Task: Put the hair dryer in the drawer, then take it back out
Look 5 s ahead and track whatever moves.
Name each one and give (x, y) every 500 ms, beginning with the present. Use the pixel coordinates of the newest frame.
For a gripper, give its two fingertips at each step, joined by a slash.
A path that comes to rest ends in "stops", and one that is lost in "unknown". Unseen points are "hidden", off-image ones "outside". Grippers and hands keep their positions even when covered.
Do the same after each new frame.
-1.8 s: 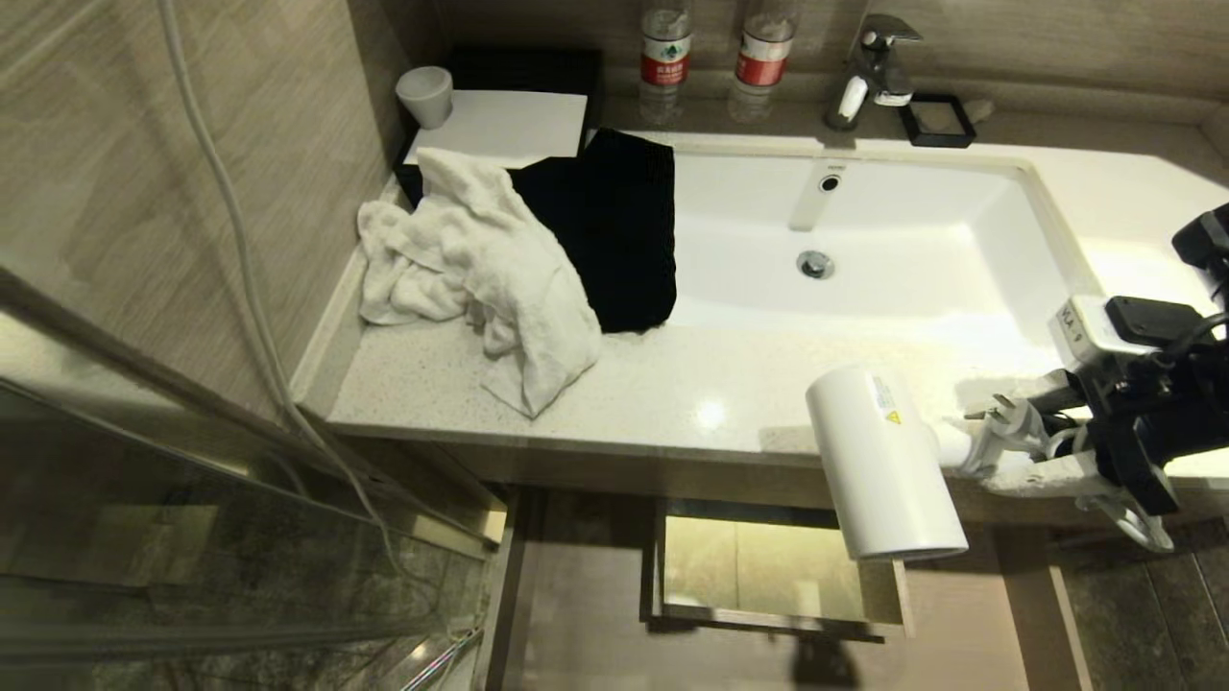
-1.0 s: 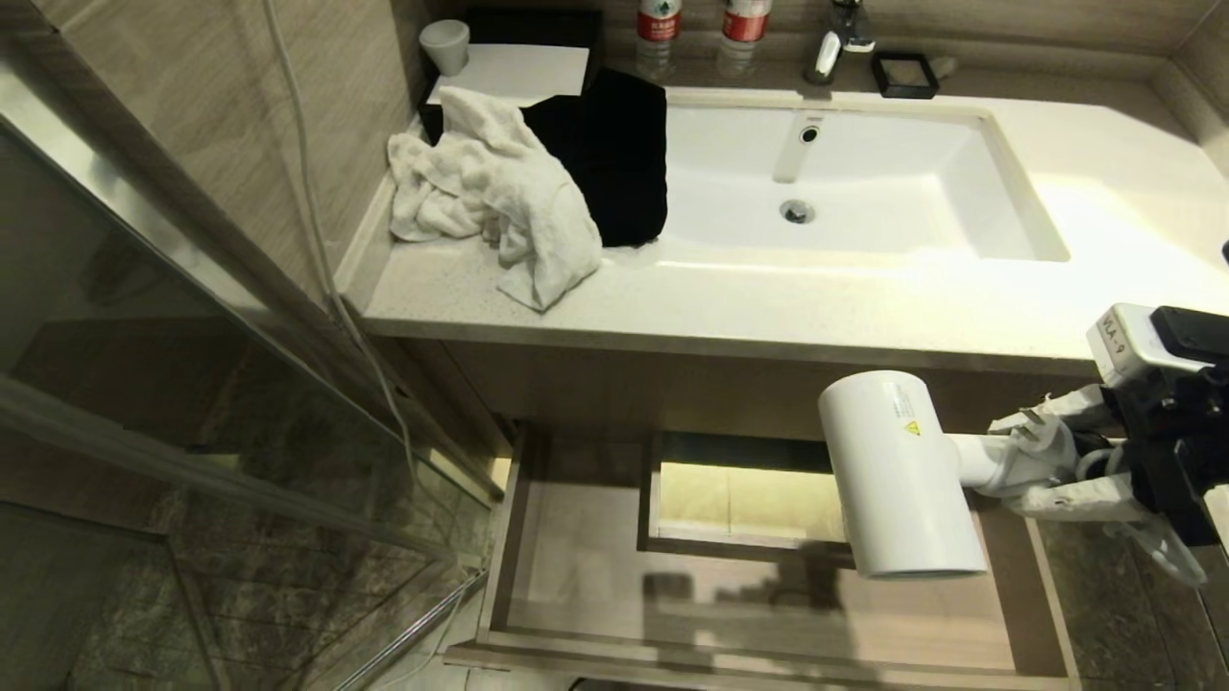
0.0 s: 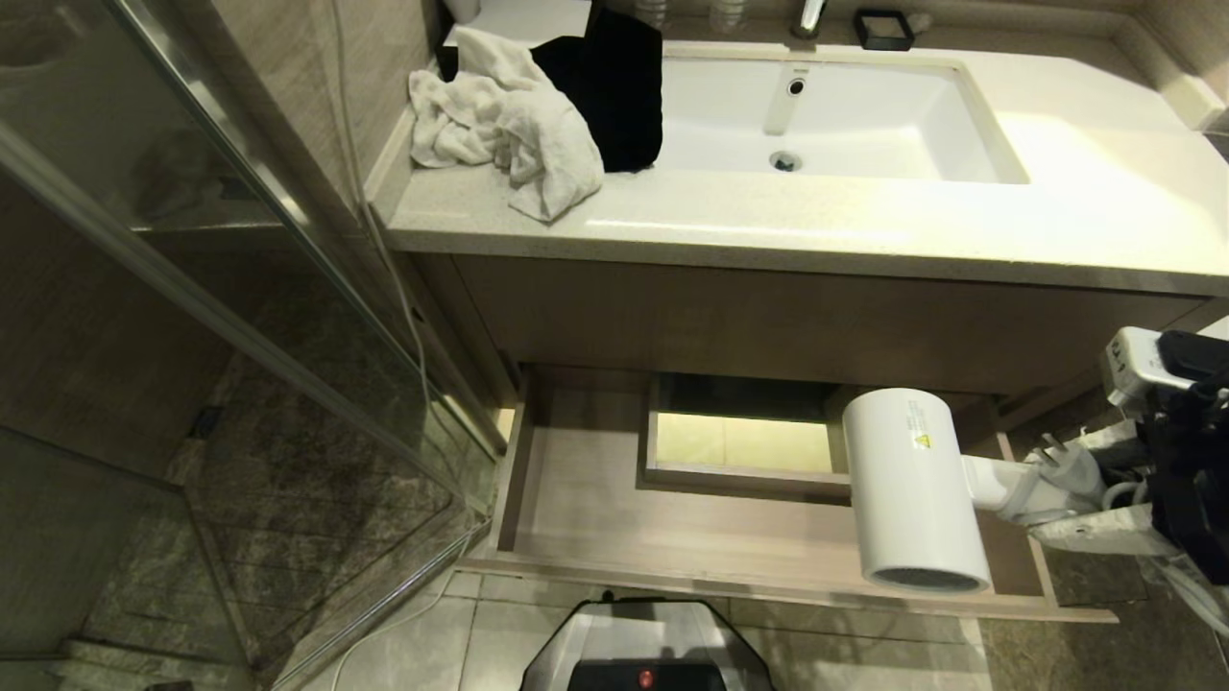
white hair dryer: (960, 491) (970, 491) (980, 494) (981, 511) (981, 516) (983, 514) (980, 488) (985, 447) (1016, 439) (1046, 442) (1032, 428)
wooden drawer: (770, 501) (774, 497) (779, 493) (786, 487) (791, 474) (794, 475) (797, 487) stops
robot's right gripper: (1025, 537)/(1019, 475) (1035, 537)/(1041, 481) (1051, 550)/(1065, 500) (1054, 570)/(1067, 520) (1053, 574)/(1067, 523) (1053, 572)/(1068, 521) (1036, 544)/(1071, 518) (992, 487)/(1038, 482) (1045, 481)/(1097, 479) (1068, 476)/(1122, 475) (1055, 443)/(1105, 441)

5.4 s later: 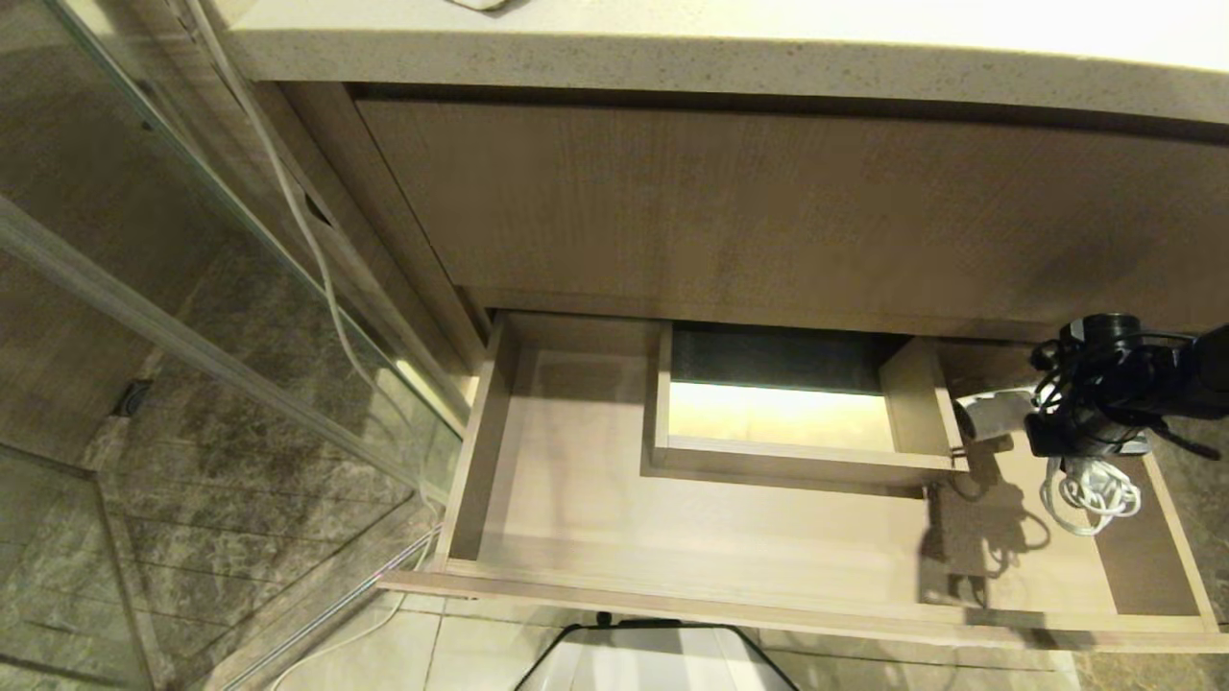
white hair dryer: (1022, 430) (1011, 425) (999, 417) (995, 418) (995, 418) (993, 418) (993, 418) (993, 418) hidden hidden hidden
wooden drawer: (797, 489) (797, 489) (797, 489) (797, 489) (797, 489) (797, 489) (797, 489) (797, 489) (794, 435) (790, 377) (787, 326)
robot's right gripper: (1046, 454)/(1093, 453) (1027, 449)/(1070, 446) (1015, 451)/(1054, 447) (1005, 456)/(1058, 447) (1031, 430)/(1085, 421) (1114, 531)/(1116, 531) (1164, 675)/(1166, 674) (1122, 683)/(1125, 682) (1095, 665)/(1098, 664) (1041, 477)/(1043, 477) (1015, 453)/(1017, 453)

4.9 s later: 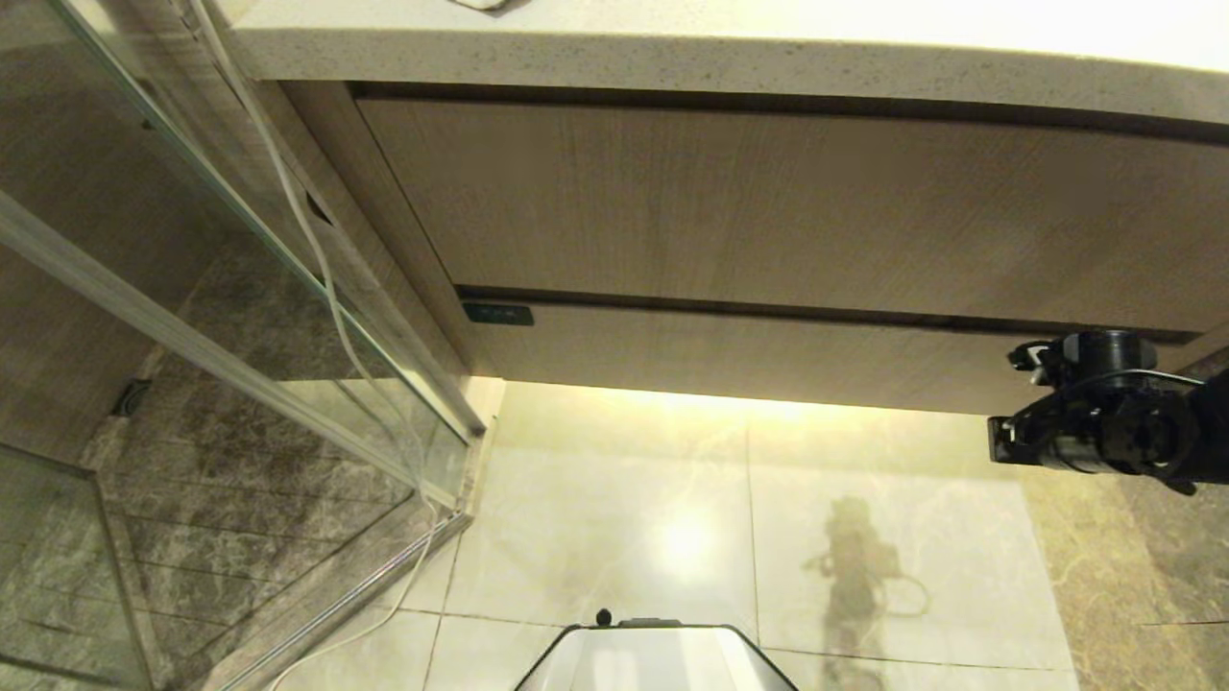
robot's right gripper: (1010, 443)/(1012, 443) (1070, 499)/(1073, 499) (1154, 573)/(1158, 573) outside outside outside outside outside outside (1171, 300)/(1174, 299) (905, 399)/(906, 397)

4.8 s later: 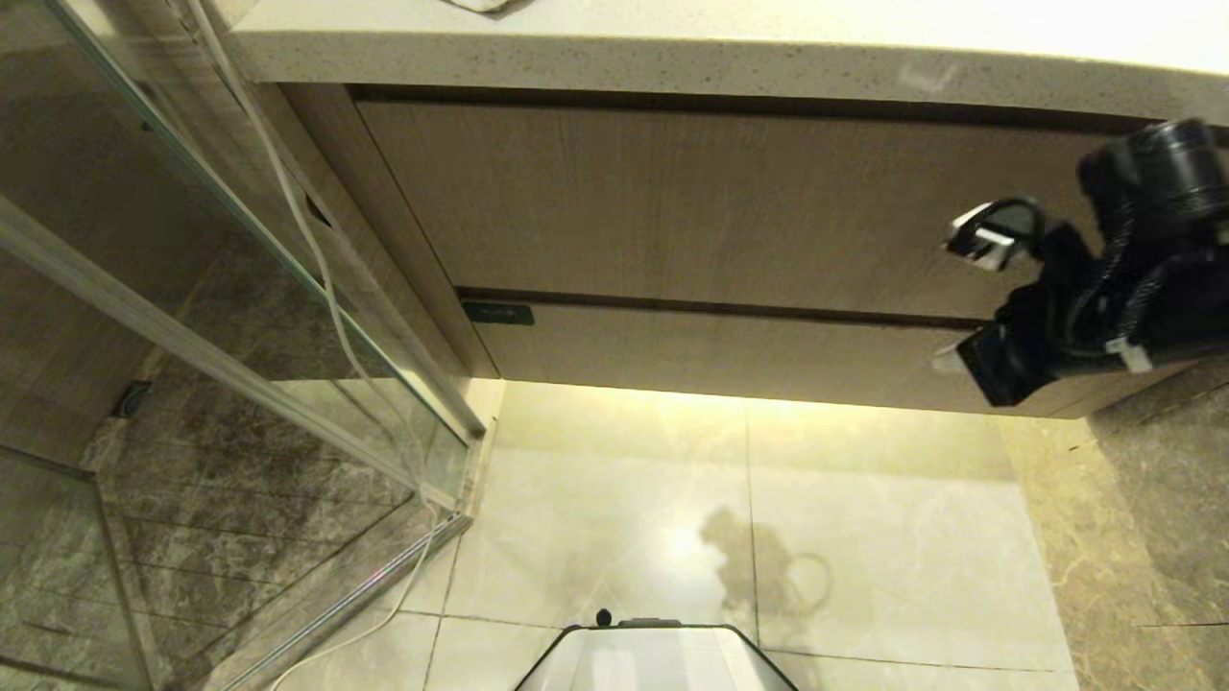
robot's right gripper: (931, 360)/(933, 358) (937, 422)/(937, 419) (916, 378)/(917, 376) (910, 427)/(910, 387) (882, 406)/(890, 341) (873, 411)/(887, 340) (861, 406)/(882, 336) (849, 386)/(877, 319) (842, 391)/(870, 326) (850, 418)/(874, 352) (871, 454)/(888, 383)

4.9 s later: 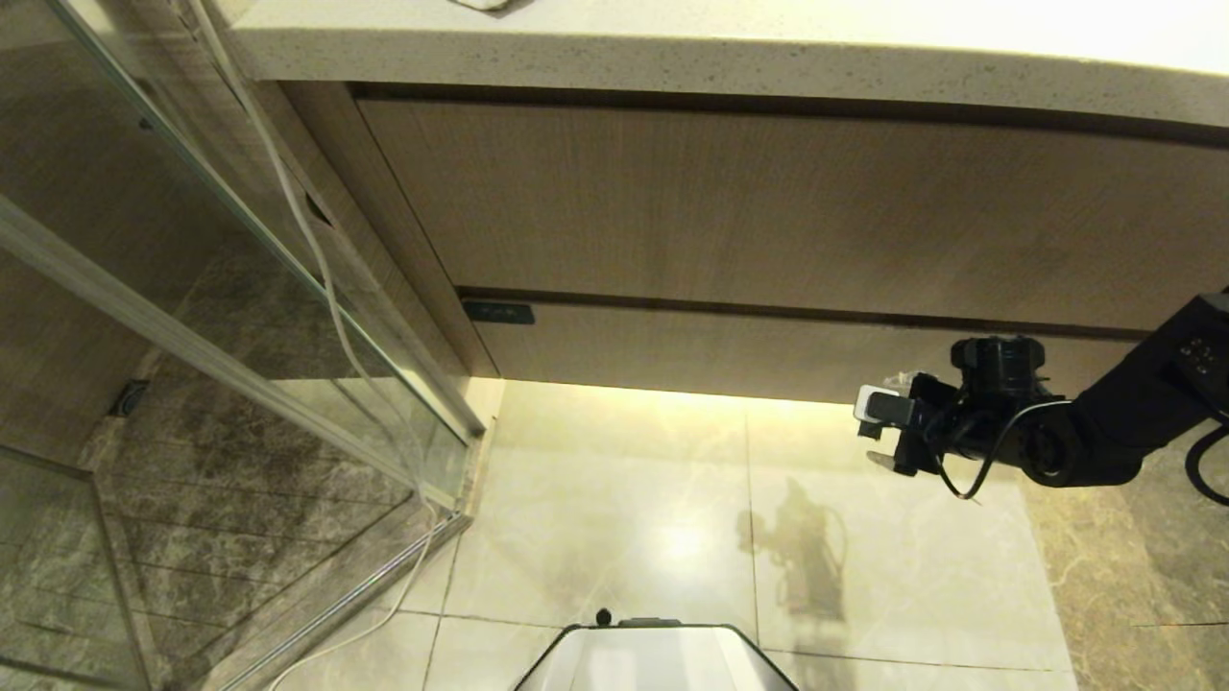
wooden drawer: (787, 326) (787, 326) (787, 326) (787, 326) (787, 326) (787, 326) (787, 329) (789, 345) (791, 369) (792, 393) (793, 407)
robot's right gripper: (868, 457)/(885, 387) (871, 450)/(890, 376) (854, 434)/(872, 357) (841, 395)/(864, 324) (836, 385)/(861, 318) (844, 396)/(869, 331) (853, 410)/(877, 344) (865, 428)/(887, 360) (871, 437)/(891, 368) (896, 471)/(910, 398) (975, 523)/(987, 440)

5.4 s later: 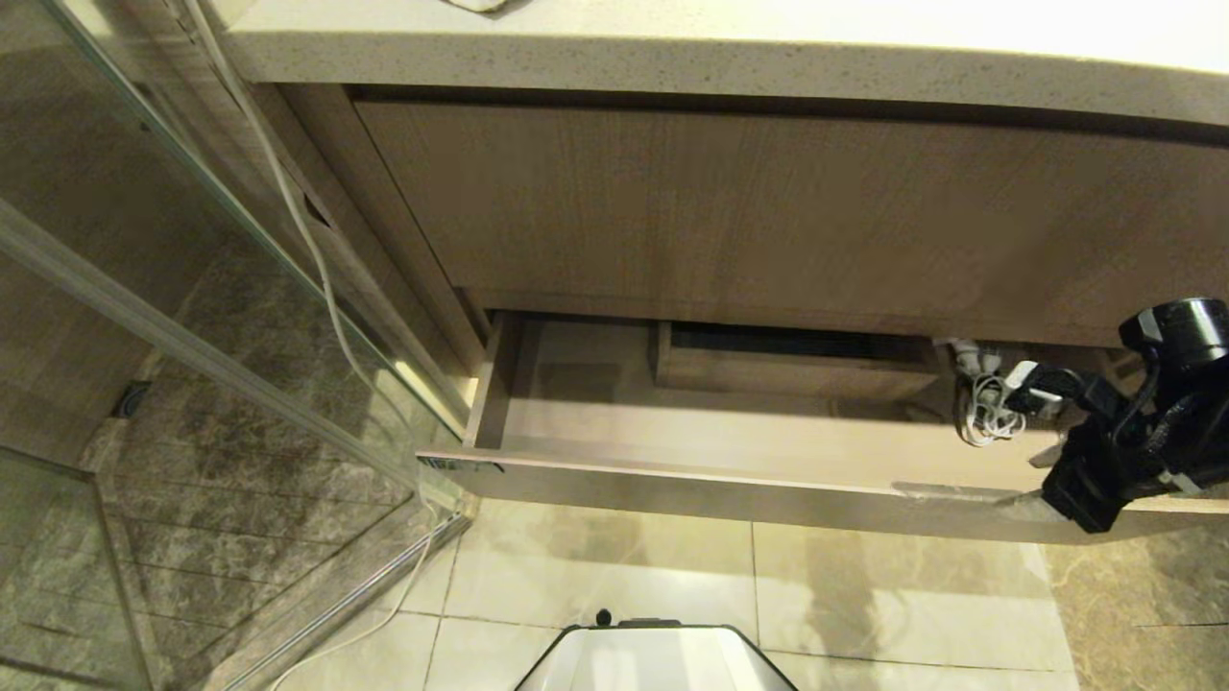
wooden drawer: (795, 420) (795, 433) (797, 441) stops
robot's right gripper: (994, 511)/(1027, 463) (1082, 510)/(1084, 508) (1084, 457)/(1087, 457) (1045, 395)/(1047, 394) (1018, 428)/(1063, 417) (994, 416)/(1057, 406) (967, 412)/(1033, 407) (955, 432)/(1020, 427) (975, 437)/(1008, 434) (988, 428)/(1020, 424) (1010, 408)/(1031, 404)

